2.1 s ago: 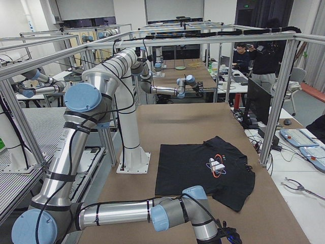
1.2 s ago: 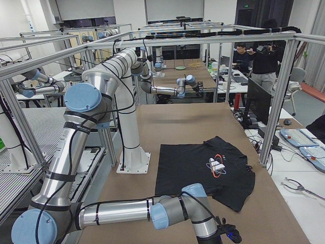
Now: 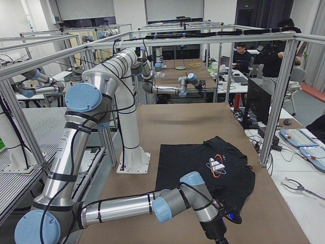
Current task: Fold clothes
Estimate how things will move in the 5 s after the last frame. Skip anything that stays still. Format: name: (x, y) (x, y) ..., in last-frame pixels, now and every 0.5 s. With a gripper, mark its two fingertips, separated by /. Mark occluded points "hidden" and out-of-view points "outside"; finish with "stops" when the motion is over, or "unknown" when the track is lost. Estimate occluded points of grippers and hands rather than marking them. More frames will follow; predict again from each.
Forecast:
left gripper: (202, 96)/(204, 95) (202, 96)/(204, 95) (204, 98)/(206, 97) (209, 103)/(211, 102) (214, 111)/(216, 110) (217, 125)/(219, 124) (216, 131)/(218, 130) (214, 137)/(217, 136) (215, 137)/(217, 136) (216, 135)/(217, 135) (217, 134)/(218, 133)
right gripper: outside outside outside outside (255, 241)/(253, 239) (243, 225)/(242, 222) (240, 221)/(239, 218) (237, 218)/(236, 214) stops

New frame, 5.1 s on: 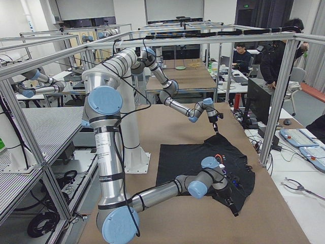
left gripper: (217, 134)/(218, 133) (218, 140)/(219, 140) (215, 148)/(216, 147) (214, 151)/(215, 151) (213, 153)/(215, 152) (213, 154)/(214, 153) (213, 155)/(214, 154) (213, 155)/(214, 154) (213, 155)/(215, 154) (215, 153)/(216, 152) (216, 151)/(218, 150)
right gripper: (237, 217)/(236, 213) (236, 216)/(235, 212) (234, 216)/(233, 212) (235, 215)/(235, 212) (237, 213)/(238, 210) (239, 211)/(241, 209) (238, 211)/(240, 209) (238, 211)/(239, 209) (236, 207)/(237, 206) (230, 187)/(231, 186) (224, 167)/(225, 166)

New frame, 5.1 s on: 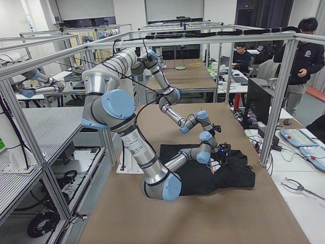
left gripper: (216, 151)/(218, 150) (216, 150)/(218, 149) (211, 149)/(213, 147) (196, 145)/(198, 144) (182, 143)/(184, 142) (169, 143)/(171, 142) (162, 144)/(164, 142) (161, 145)/(163, 143) stops
right gripper: (223, 164)/(224, 163) (222, 165)/(224, 163) (214, 167)/(216, 165) (193, 173)/(196, 171) (176, 179)/(179, 177) (163, 186)/(166, 184) (158, 189)/(161, 187) (158, 189)/(161, 188) stops

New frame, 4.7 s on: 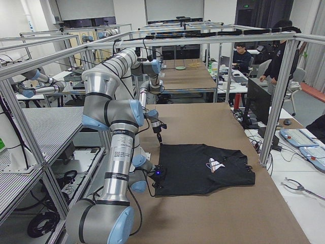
black printed T-shirt: (203, 169) (203, 169) (203, 169) (203, 169) (203, 169) (204, 168) (205, 166) (206, 165) (193, 163) (179, 161) (175, 161)
left gripper: (161, 145)/(162, 144) (161, 145)/(162, 144) (161, 145)/(162, 144) (161, 145)/(162, 144) (161, 145)/(162, 144) (166, 140)/(167, 140) (172, 134)/(174, 134) (179, 128)/(180, 128) (169, 123)/(170, 123) (157, 118)/(159, 118) (159, 118)/(160, 117)
right gripper: (158, 190)/(161, 188) (156, 193)/(159, 192) (155, 197)/(158, 195) (153, 201)/(157, 199) (154, 198)/(156, 197) (158, 190)/(159, 189) (163, 180)/(164, 179) (168, 171)/(170, 170) (157, 166)/(158, 165) (143, 162)/(145, 161) (145, 163)/(147, 162)

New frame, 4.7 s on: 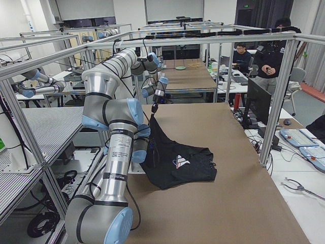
black printed T-shirt: (173, 160) (177, 161) (182, 162) (187, 164) (188, 163) (189, 163) (191, 165) stops
left gripper: (152, 115)/(153, 115) (164, 119)/(166, 119) (177, 123)/(178, 123) (189, 127)/(191, 127) (194, 132)/(196, 132) (198, 137)/(200, 137) (200, 137)/(202, 136) (201, 136)/(203, 135) (192, 137)/(194, 135) (182, 138)/(184, 136) (176, 140)/(178, 138)
right gripper: (137, 161)/(139, 160) (152, 164)/(154, 163) (168, 168)/(169, 167) (183, 172)/(185, 171) (191, 177)/(193, 176) (199, 182)/(200, 181) (202, 184)/(204, 182) (204, 185)/(207, 183) (204, 184)/(207, 182) stops

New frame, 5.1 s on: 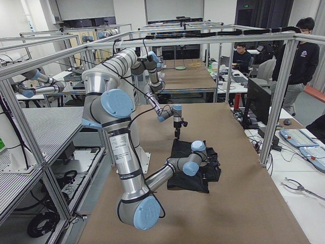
black printed T-shirt: (193, 166) (193, 166) (193, 166) (196, 165) (201, 164) (208, 162) (214, 161) (216, 161) stops
left gripper: (176, 141)/(178, 139) (176, 141)/(177, 140) (177, 140)/(178, 140) (187, 137)/(189, 137) (201, 136)/(202, 136) (218, 137)/(219, 137) (229, 137)/(231, 136) (230, 134)/(232, 132) (230, 131)/(232, 129) stops

